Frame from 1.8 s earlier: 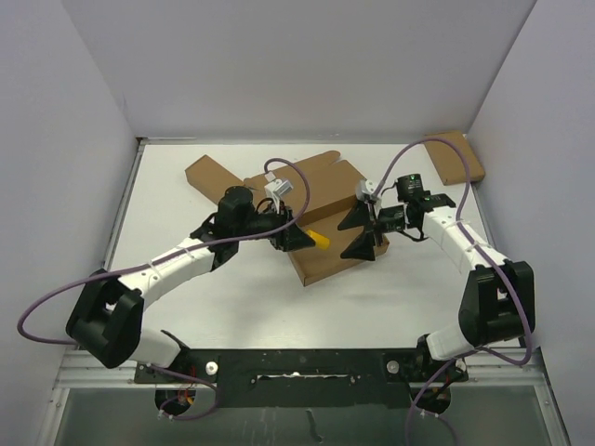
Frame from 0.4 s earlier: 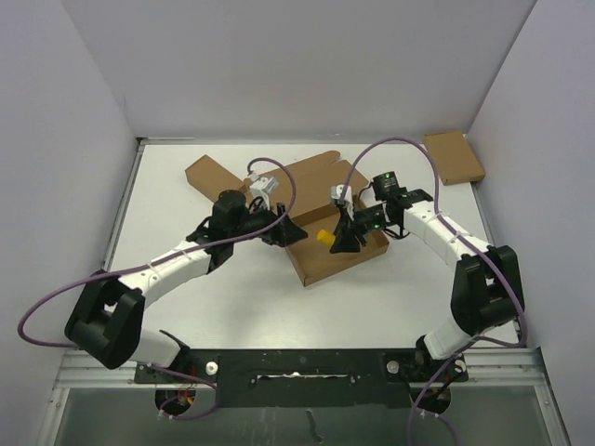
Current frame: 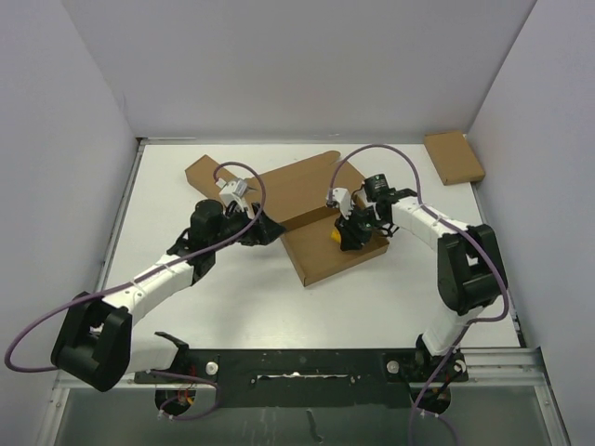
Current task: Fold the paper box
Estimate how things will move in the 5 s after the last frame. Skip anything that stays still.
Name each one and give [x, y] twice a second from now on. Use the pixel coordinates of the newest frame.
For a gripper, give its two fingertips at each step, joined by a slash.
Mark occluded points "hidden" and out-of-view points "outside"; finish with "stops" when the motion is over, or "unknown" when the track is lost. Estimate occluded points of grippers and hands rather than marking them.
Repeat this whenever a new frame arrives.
large brown cardboard box with lid: [317, 216] [317, 216] [317, 216] [317, 216] [317, 216] [316, 224] [313, 231] [312, 234] stops
small yellow cylinder: [339, 237] [339, 242] [337, 250] [333, 255] [331, 257] [334, 262] [337, 268] [341, 272] [343, 277] stops
robot's left gripper: [267, 227]/[285, 228] [248, 232]/[265, 224] [237, 234]/[251, 221] [243, 215]/[251, 203] [250, 203]/[251, 200] [251, 199]/[252, 198] [252, 191]/[253, 191] [256, 191]/[257, 191] [257, 191]/[258, 191] [257, 191]/[258, 192] [234, 188]/[247, 189]
robot's right gripper: [342, 248]/[346, 240] [342, 250]/[352, 234] [346, 235]/[356, 220] [345, 235]/[353, 221] [354, 230]/[362, 217] [368, 221]/[378, 211] [382, 202]/[393, 197] [378, 196]/[386, 193] [370, 203]/[372, 202] stops

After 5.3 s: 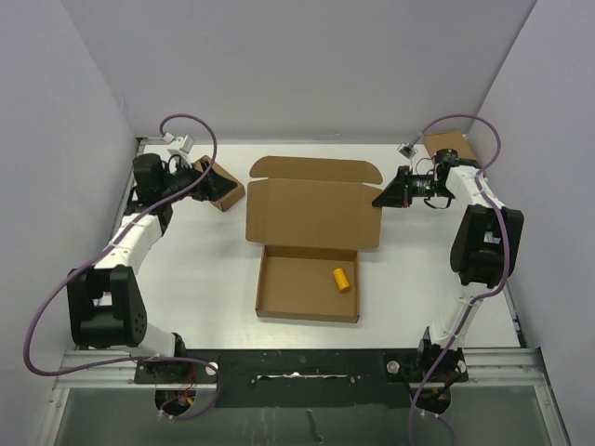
large brown cardboard box with lid: [311, 238] [310, 239] [310, 242] [310, 241] [314, 237] [322, 212] [325, 195] [328, 178] [329, 181] [330, 187] [329, 196]
small yellow cylinder: [341, 280] [345, 278] [342, 280] [340, 281] [344, 276] [340, 255] [318, 244] [296, 233] [302, 234] [309, 236] [305, 239]
robot's left gripper: [220, 180]/[236, 183] [235, 173]/[251, 183] [240, 184]/[250, 189] [247, 194]/[249, 195] [252, 192]/[253, 193] [261, 175]/[262, 175] [271, 150]/[273, 151] [278, 145]/[279, 145] [282, 151]/[284, 151] [285, 158]/[286, 158] [285, 172]/[287, 172]
robot's right gripper: [372, 203]/[373, 202] [368, 204]/[368, 203] [368, 204]/[368, 203] [368, 204]/[368, 203] [369, 201]/[370, 200] [371, 173]/[372, 171] [372, 150]/[374, 148] [370, 145]/[372, 144] [371, 151]/[373, 150] [373, 158]/[375, 158] [374, 168]/[376, 168]

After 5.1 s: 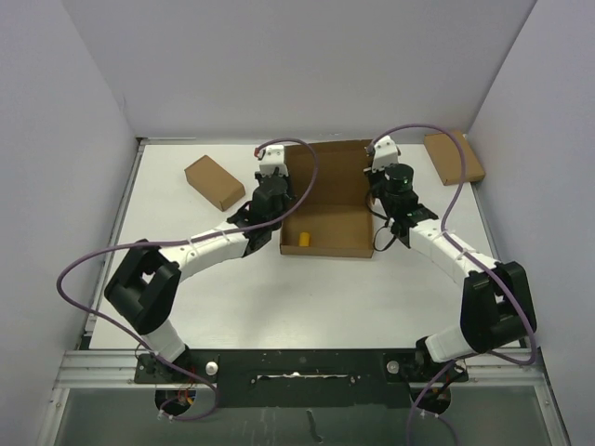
large brown cardboard box with lid: [328, 199] [329, 207] [326, 215] [326, 211] [324, 204] [319, 199] [316, 202] [319, 211] [323, 219] [327, 222] [327, 224]
small yellow cylinder: [304, 240] [298, 240] [300, 241] [303, 240] [301, 236] [293, 232] [287, 231] [291, 233] [297, 236] [302, 238] [303, 239]
robot's left gripper: [285, 175]/[287, 175] [285, 186]/[287, 186] [284, 190]/[286, 190] [284, 191]/[286, 192] [277, 187]/[278, 187] [273, 183]/[274, 184] [272, 184]/[274, 184] [274, 197]/[275, 198] [277, 203]/[279, 204] [279, 205]/[280, 206] [278, 208]/[280, 208]
robot's right gripper: [375, 172]/[377, 172] [374, 183]/[378, 182] [375, 193]/[378, 192] [373, 190]/[377, 189] [366, 180]/[369, 180] [359, 173]/[362, 172] [358, 180]/[362, 179] [359, 198]/[363, 196] [356, 220]/[372, 208] [380, 237]/[402, 215] [381, 229]/[393, 194]

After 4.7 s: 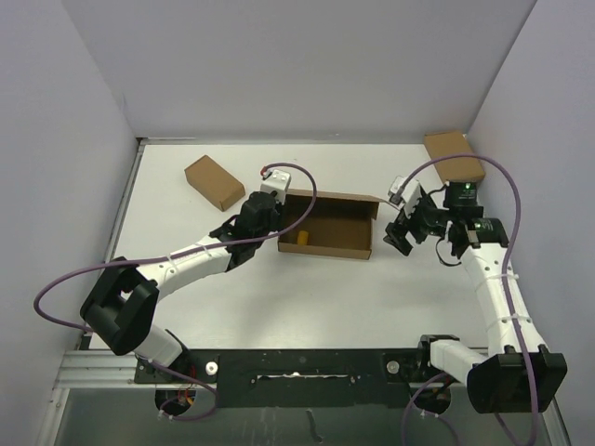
robot's left gripper: [279, 207]/[280, 208] [279, 208]/[280, 208] [279, 208]/[280, 209] [277, 210]/[280, 211] [262, 224]/[281, 232] [264, 234]/[282, 238] [274, 232]/[293, 236] [274, 238]/[292, 241] stops
robot's right gripper: [384, 238]/[400, 210] [353, 230]/[358, 194] [347, 213]/[353, 185] [349, 199]/[349, 196] [349, 223]/[350, 220] [352, 274]/[350, 254] [344, 255]/[345, 229] [338, 247]/[339, 242] [336, 253]/[338, 226] [338, 260]/[338, 233] [337, 247]/[337, 233]

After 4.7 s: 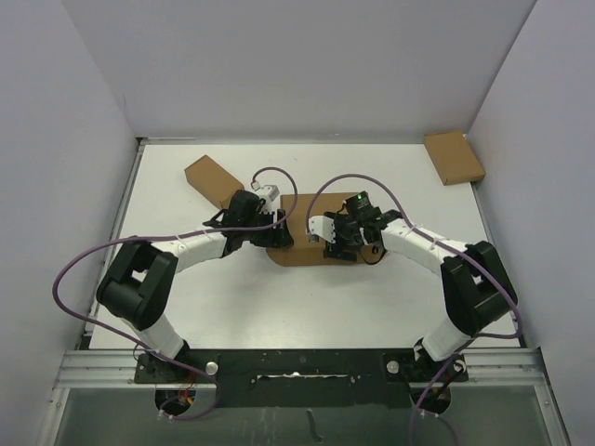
robot's left gripper: [276, 239]/[292, 241] [276, 240]/[293, 242] [271, 223]/[290, 226] [247, 233]/[272, 232] [245, 234]/[266, 230] [241, 234]/[263, 230] [240, 237]/[261, 234] [238, 244]/[257, 240] [241, 243]/[260, 237] [245, 243]/[263, 236] [253, 237]/[269, 228]
robot's right gripper: [337, 255]/[337, 233] [336, 246]/[337, 233] [345, 252]/[349, 228] [368, 214]/[383, 212] [366, 219]/[375, 225] [368, 216]/[376, 223] [372, 211]/[380, 218] [372, 212]/[380, 218] [361, 219]/[368, 224] [360, 225]/[363, 230] [367, 225]/[368, 228]

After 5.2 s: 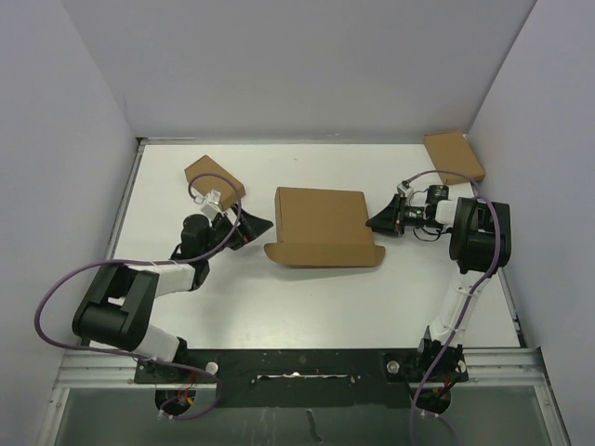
robot's left gripper: [256, 231]/[272, 223] [270, 229]/[287, 221] [278, 232]/[292, 224] [280, 230]/[290, 222] [276, 233]/[285, 225] [274, 234]/[282, 225] [271, 234]/[279, 221] [268, 235]/[275, 219] [267, 235]/[273, 218] [267, 235]/[273, 218] [267, 235]/[274, 210]
robot's right gripper: [367, 225]/[368, 228] [367, 225]/[368, 228] [367, 225]/[369, 228] [368, 224]/[371, 230] [380, 212]/[387, 216] [349, 215]/[359, 203] [323, 257]/[320, 220] [312, 264]/[308, 228] [309, 255]/[307, 223] [308, 249]/[307, 226] [310, 246]/[311, 223]

